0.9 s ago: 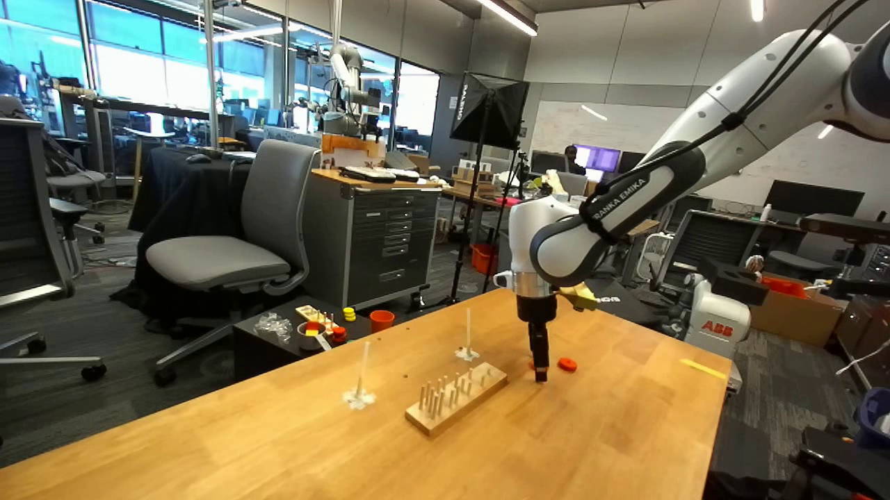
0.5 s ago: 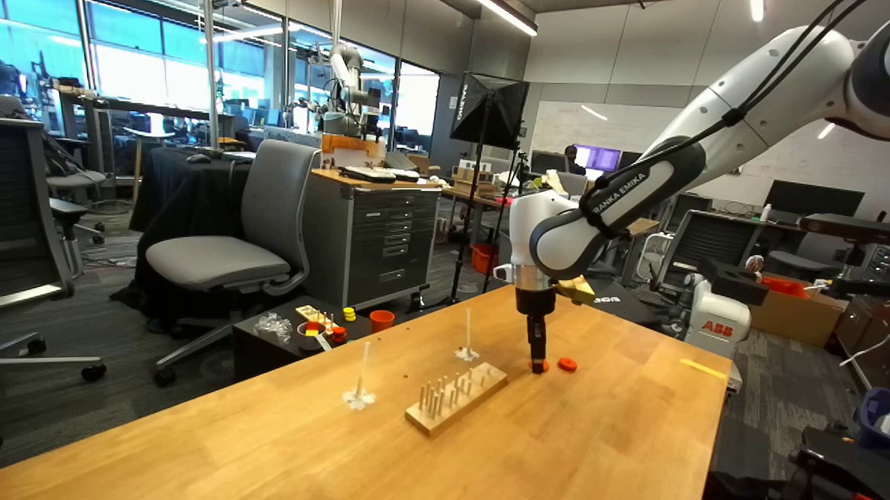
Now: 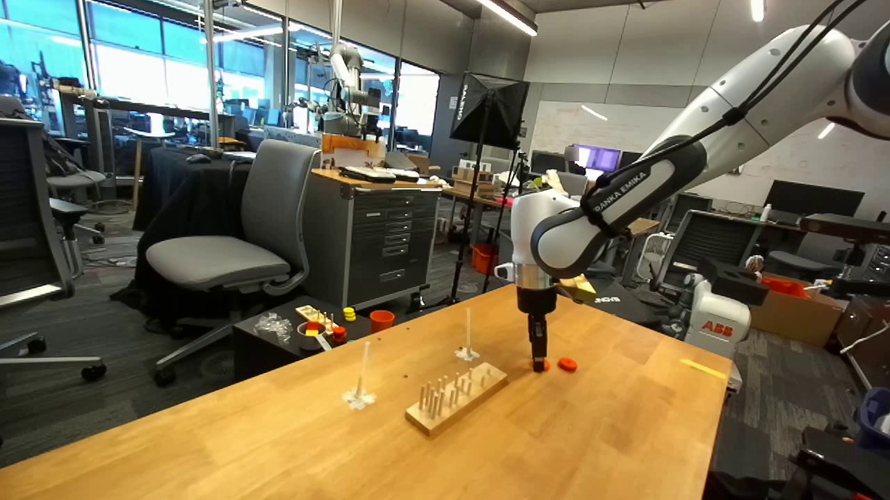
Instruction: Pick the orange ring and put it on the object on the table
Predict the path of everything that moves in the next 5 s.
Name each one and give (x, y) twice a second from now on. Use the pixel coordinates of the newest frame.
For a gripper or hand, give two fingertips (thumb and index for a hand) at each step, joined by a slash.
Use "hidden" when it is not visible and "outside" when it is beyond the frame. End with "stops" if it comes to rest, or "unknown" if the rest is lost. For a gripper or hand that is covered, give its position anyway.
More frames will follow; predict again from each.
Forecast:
orange ring: (541, 365) (545, 369) (546, 372) (546, 373) (533, 363) (520, 352) (512, 347) (506, 349) (501, 357) (495, 365) (491, 369)
human hand: outside outside outside (875, 256)/(860, 269) (840, 267)/(825, 278) (813, 277)/(799, 288) (815, 291)/(798, 300) (823, 304)/(801, 311) (829, 311)/(806, 317) (836, 319)/(811, 324) (840, 323)/(813, 327)
gripper: (538, 360)/(539, 370) (542, 365)/(545, 375) (545, 368)/(549, 379) (541, 369)/(545, 382) (528, 359)/(531, 372) (515, 345)/(517, 359) (507, 335)/(507, 348) (501, 344)/(501, 357) (496, 351)/(495, 363) (493, 357)/(492, 370) (489, 367)/(488, 380)

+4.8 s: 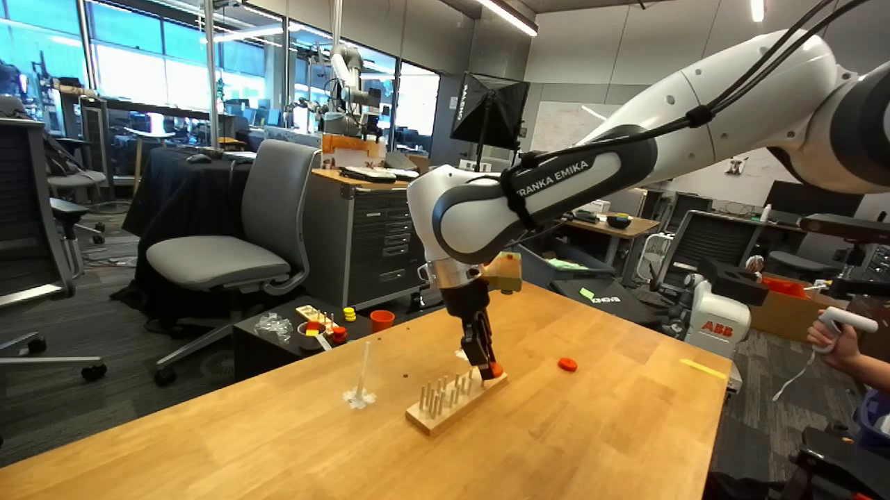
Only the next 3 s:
human hand: (840, 324)/(814, 328) (840, 323)/(813, 327) (841, 323)/(813, 328) (842, 325)/(814, 331) (845, 316)/(819, 321) (859, 289)/(836, 295) (875, 255)/(860, 265)
gripper: (491, 364)/(489, 377) (487, 366)/(485, 379) (484, 366)/(482, 379) (484, 367)/(482, 380) (483, 369)/(481, 381) (483, 357)/(478, 381) (490, 319)/(484, 342)

